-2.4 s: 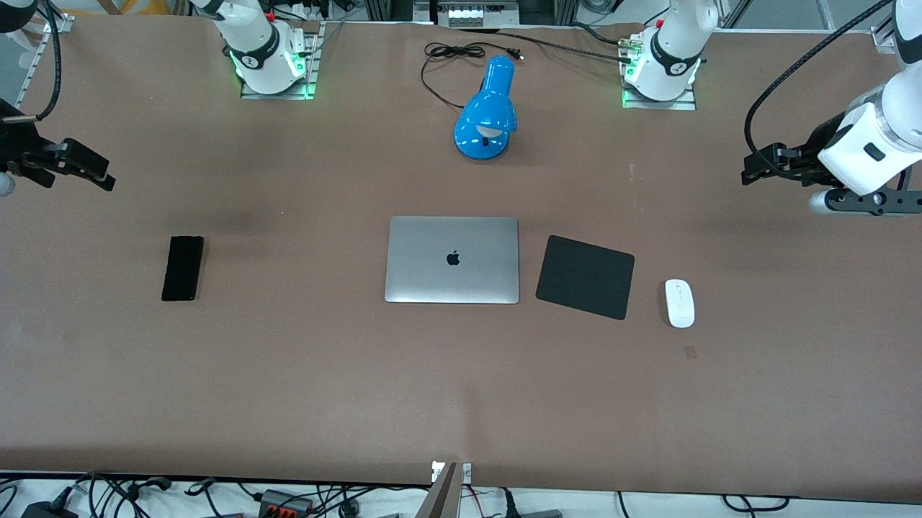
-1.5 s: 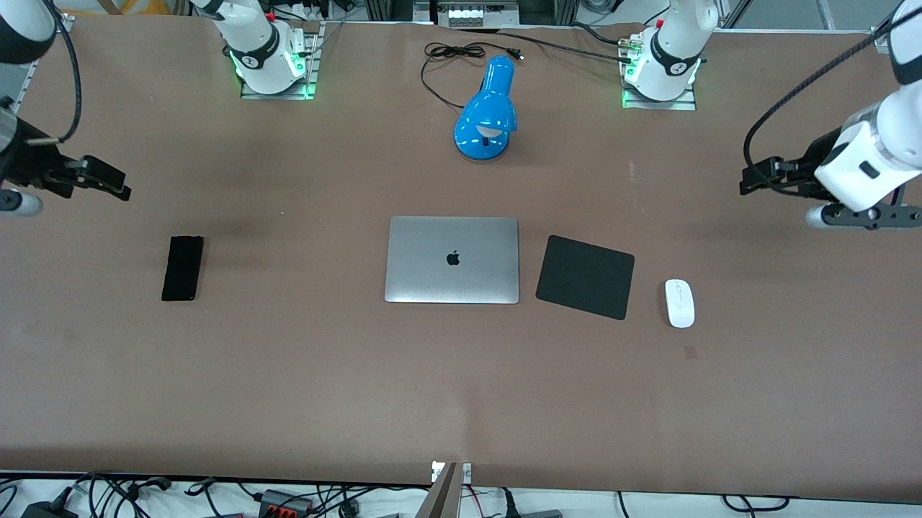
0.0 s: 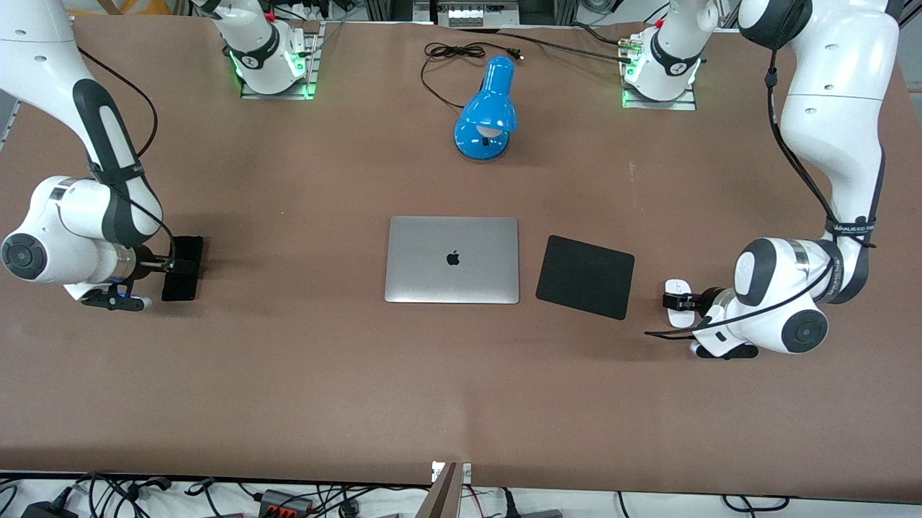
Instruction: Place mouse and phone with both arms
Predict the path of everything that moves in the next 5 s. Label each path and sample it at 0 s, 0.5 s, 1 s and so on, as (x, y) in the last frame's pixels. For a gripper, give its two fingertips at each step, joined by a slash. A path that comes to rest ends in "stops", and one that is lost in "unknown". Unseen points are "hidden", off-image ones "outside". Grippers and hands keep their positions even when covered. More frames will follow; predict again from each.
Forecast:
black phone: (183, 268) (183, 268) (183, 268) (189, 269) (195, 270) (203, 270) (279, 270) (335, 268) (356, 265) stops
white mouse: (678, 302) (678, 302) (678, 302) (653, 294) (627, 286) (602, 278) stops
robot's left gripper: (665, 297)/(702, 297) (661, 295)/(697, 296) (663, 299)/(688, 299) (647, 289)/(671, 290) (603, 274)/(626, 276) (587, 272)/(610, 275) (583, 274)/(620, 278) (651, 262)/(692, 266) (676, 209)/(726, 214) (676, 189)/(727, 192) (722, 191)/(775, 189)
robot's right gripper: (153, 260)/(189, 265) (156, 263)/(191, 267) (161, 266)/(197, 269) (164, 266)/(198, 269) (168, 266)/(197, 268) (188, 273)/(219, 270) (267, 277)/(297, 274) (323, 267)/(353, 268) (337, 264)/(366, 266) (342, 263)/(373, 264) (312, 269)/(354, 271)

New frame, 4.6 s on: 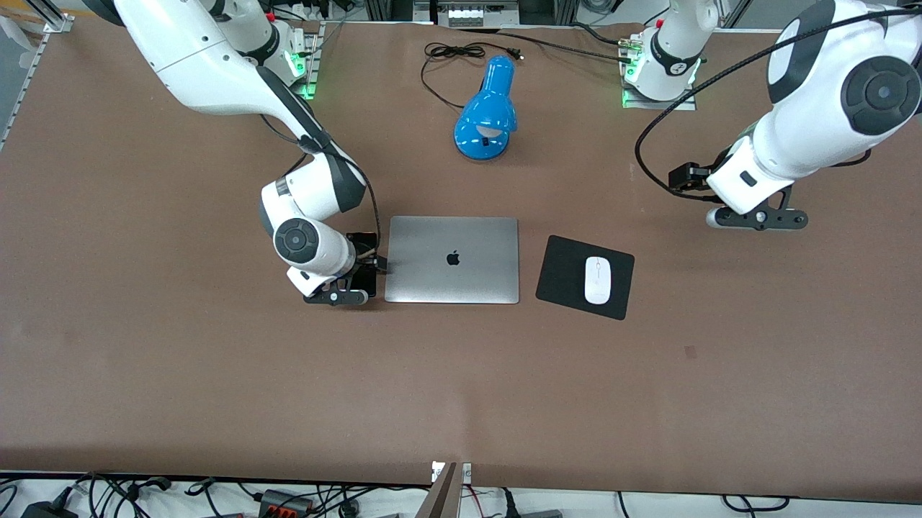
robot's left gripper: (676, 190)/(726, 192) (730, 187)/(785, 185) (736, 196)/(793, 195) (736, 194)/(792, 193) (732, 182)/(789, 182) stops
robot's right gripper: (339, 266)/(374, 267) (295, 271)/(339, 273) (201, 272)/(250, 277) (70, 247)/(128, 251) (22, 227)/(83, 230) (48, 221)/(106, 222) (55, 203)/(113, 204) (59, 200)/(115, 200) (54, 201)/(111, 202) stops

